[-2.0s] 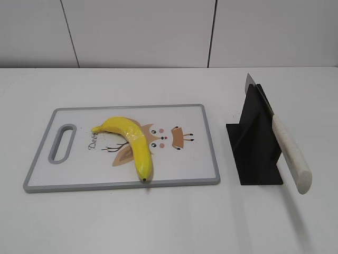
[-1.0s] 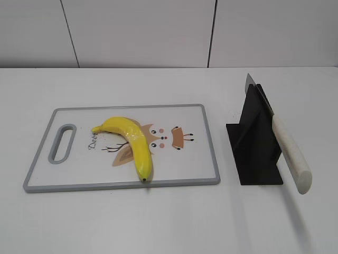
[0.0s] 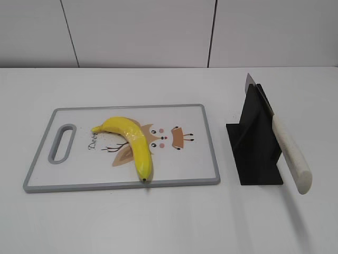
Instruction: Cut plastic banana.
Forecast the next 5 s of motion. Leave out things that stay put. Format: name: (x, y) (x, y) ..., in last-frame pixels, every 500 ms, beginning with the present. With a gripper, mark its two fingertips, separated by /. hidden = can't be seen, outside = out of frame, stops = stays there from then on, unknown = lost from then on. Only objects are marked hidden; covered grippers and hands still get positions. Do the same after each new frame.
knife with white handle: (277, 130) (277, 130) (277, 130) (277, 130) (277, 130) (277, 130) (287, 129) (288, 126) (269, 91) (216, 76) (169, 87)
robot's right gripper: outside outside outside (274, 142)/(303, 137) (271, 164)/(301, 161) (279, 168)/(291, 167) (288, 164)/(300, 164) (307, 142)/(320, 143) (302, 103)/(313, 101) (250, 83)/(253, 76) (215, 88)/(214, 80)

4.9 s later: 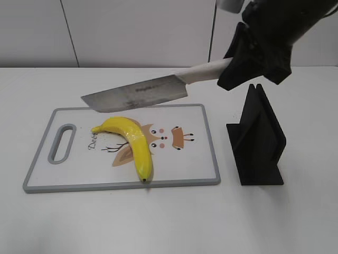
knife with white handle: (172, 86) (161, 91) (150, 95) (148, 96) (154, 110) (160, 126) (162, 104) (162, 83) (165, 77) (171, 73) (177, 41)
robot's left gripper: outside (52, 96)/(46, 131) (78, 119)/(77, 127) (79, 113)/(79, 113) (94, 119)/(94, 119) (106, 148)/(106, 148) (105, 131)/(105, 132) (96, 106)/(96, 106) (103, 89)/(105, 103) (69, 29)/(88, 44) outside
robot's right gripper: (223, 85)/(223, 77) (199, 96)/(197, 88) (192, 98)/(189, 90) (198, 96)/(197, 89) (205, 115)/(204, 108) (205, 140)/(204, 134) (207, 114)/(206, 108) (213, 85)/(212, 78) (215, 84)/(214, 78) (217, 82)/(217, 76) (212, 59)/(215, 54)

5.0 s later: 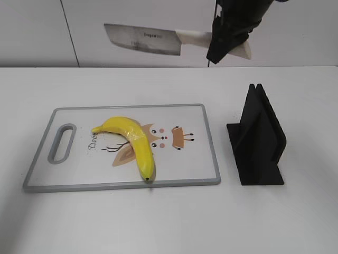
knife with white handle: (177, 41) (221, 13) (259, 25) (292, 77) (293, 89) (291, 99) (285, 109) (279, 119) (275, 125) stops
robot's right gripper: (212, 59)/(215, 54) (218, 8)/(226, 7) (259, 44)/(269, 43) (305, 108)/(316, 108) (306, 130)/(317, 130) (296, 134)/(308, 135) (287, 148)/(298, 149) (273, 149)/(305, 150) (285, 179)/(322, 172) outside outside

